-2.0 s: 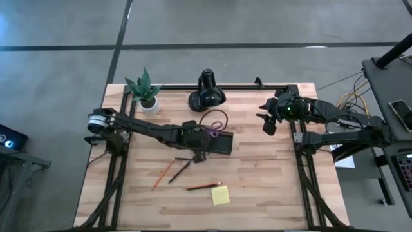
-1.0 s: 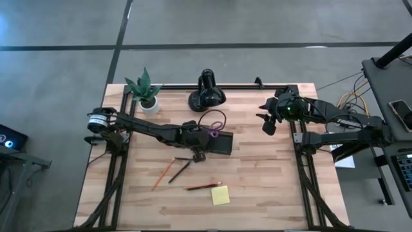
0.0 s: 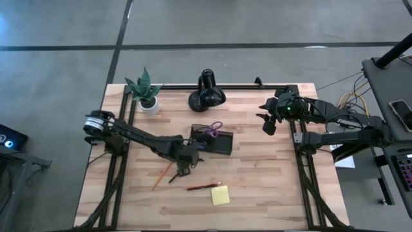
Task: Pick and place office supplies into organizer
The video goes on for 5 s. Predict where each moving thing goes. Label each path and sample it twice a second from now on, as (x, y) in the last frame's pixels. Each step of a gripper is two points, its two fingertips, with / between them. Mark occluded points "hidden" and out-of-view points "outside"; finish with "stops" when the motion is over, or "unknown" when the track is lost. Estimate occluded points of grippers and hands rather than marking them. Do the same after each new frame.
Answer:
robot's left gripper: (187, 155)/(188, 160) (187, 156)/(188, 161) (188, 158)/(188, 159) (196, 160)/(196, 160) (204, 128)/(204, 129) (203, 123)/(203, 123) (201, 128)/(201, 129) (200, 128)/(203, 133) (187, 157)/(189, 161) (188, 170)/(191, 174) (188, 171)/(188, 172)

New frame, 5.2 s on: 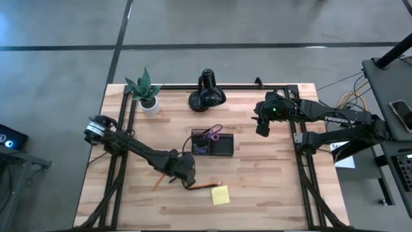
black pen: (180, 173) (180, 172) hidden hidden hidden (202, 126) (202, 129) (203, 132) stops
orange pencil: (164, 174) (164, 174) (164, 174) (164, 174) (164, 174) (164, 174) (164, 174) (164, 174) (164, 174) (164, 174) (169, 165)
robot's left gripper: (186, 171)/(186, 171) (188, 167)/(188, 167) (186, 167)/(187, 169) (185, 167)/(186, 169) (191, 161)/(191, 161) (204, 123)/(204, 123) (211, 125)/(211, 126) (199, 132)/(201, 135) (173, 158)/(176, 161) (171, 163)/(173, 165) (171, 164)/(174, 166)

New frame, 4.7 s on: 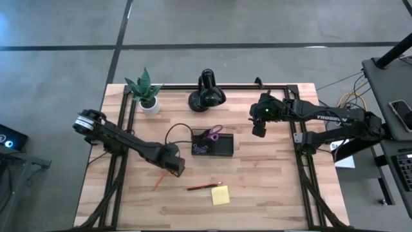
orange pencil: (164, 174) (172, 160) (181, 145) (187, 134) hidden (207, 127) (203, 130) stops
robot's left gripper: (171, 163)/(174, 165) (171, 164)/(173, 165) (179, 156)/(179, 156) (191, 120)/(191, 120) (209, 115)/(209, 115) (209, 121)/(209, 121) (207, 133)/(210, 137) (202, 177)/(203, 181) (196, 191)/(198, 195) (205, 202)/(206, 207) (213, 196)/(214, 200)
robot's right gripper: (249, 119)/(250, 113) (249, 119)/(250, 113) (248, 118)/(250, 112) (246, 105)/(248, 100) (248, 102)/(250, 97) (248, 103)/(250, 99) (248, 103)/(250, 99) (258, 123)/(259, 119) (253, 160)/(252, 156) (235, 177)/(235, 171) (231, 189)/(230, 182)

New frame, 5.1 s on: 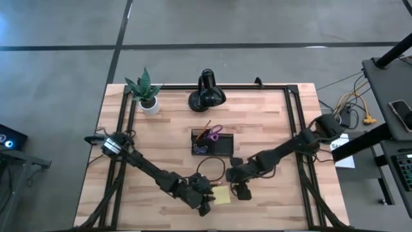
orange pencil: (203, 186) (203, 186) (203, 185) (203, 184) (203, 183) (203, 183) (203, 183) hidden hidden hidden (196, 173)
yellow sticky note pad: (221, 195) (221, 193) (221, 193) (222, 192) (222, 191) (223, 190) (223, 190) (223, 190) (223, 188) (223, 179) (227, 156)
robot's left gripper: (214, 194)/(215, 199) (214, 192)/(216, 196) (215, 189)/(217, 193) (216, 187)/(217, 191) (215, 184)/(216, 189) (208, 178)/(210, 182) (220, 198)/(221, 203) (220, 198)/(221, 202) (222, 194)/(223, 198) (223, 190)/(224, 194) (205, 178)/(206, 182)
robot's right gripper: (231, 189)/(229, 182) (228, 192)/(226, 185) (227, 192)/(225, 185) (225, 187)/(225, 185) (223, 184)/(223, 184) (227, 167)/(227, 167) (230, 180)/(229, 177) (227, 185)/(225, 178) (228, 192)/(225, 185) (224, 186)/(224, 185) (227, 164)/(227, 164)

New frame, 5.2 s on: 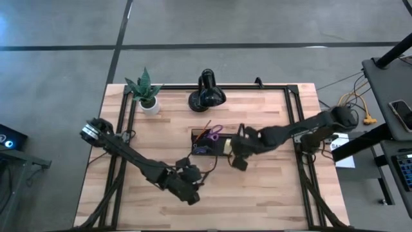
yellow sticky note pad: (229, 147) (224, 145) (220, 143) (221, 145) (222, 147) (222, 148) (222, 148) (222, 148) (222, 148) hidden hidden
robot's left gripper: (203, 178)/(204, 182) (201, 181)/(203, 186) (202, 181)/(204, 185) (201, 180)/(203, 184) (201, 180)/(203, 184) (192, 177)/(195, 181) (185, 189)/(187, 192) (179, 186)/(179, 187) (181, 188)/(181, 188) stops
robot's right gripper: (236, 151)/(236, 151) (229, 149)/(229, 149) (222, 145)/(222, 145) (223, 146)/(223, 145) (224, 147)/(225, 141) (232, 152)/(228, 144) (239, 160)/(238, 151) (227, 165)/(224, 161) (214, 166)/(210, 161) (212, 161)/(212, 161) (215, 162)/(215, 162)

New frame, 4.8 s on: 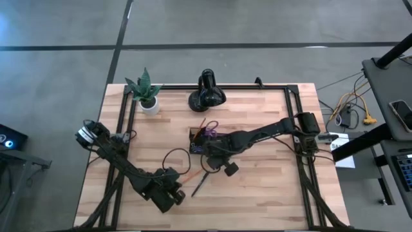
orange pencil: (196, 173) (196, 173) (196, 173) (196, 173) (194, 171) (194, 171) (195, 172) (197, 171) (202, 161) hidden (206, 132)
robot's left gripper: (182, 186)/(182, 186) (182, 184)/(182, 184) (181, 185)/(181, 185) (182, 185)/(182, 185) (182, 185)/(182, 185) (181, 184)/(181, 184) (181, 184)/(181, 184) (181, 183)/(181, 183) (187, 181)/(187, 181) (187, 171)/(187, 171) (187, 172)/(187, 172)
robot's right gripper: (214, 161)/(214, 161) (215, 162)/(215, 162) (214, 164)/(214, 164) (212, 164)/(212, 164) (212, 163)/(212, 163) (208, 161)/(207, 161) (208, 163)/(205, 160) (208, 161)/(207, 160) (210, 151)/(210, 151) (222, 122)/(222, 121) (228, 119)/(227, 119)

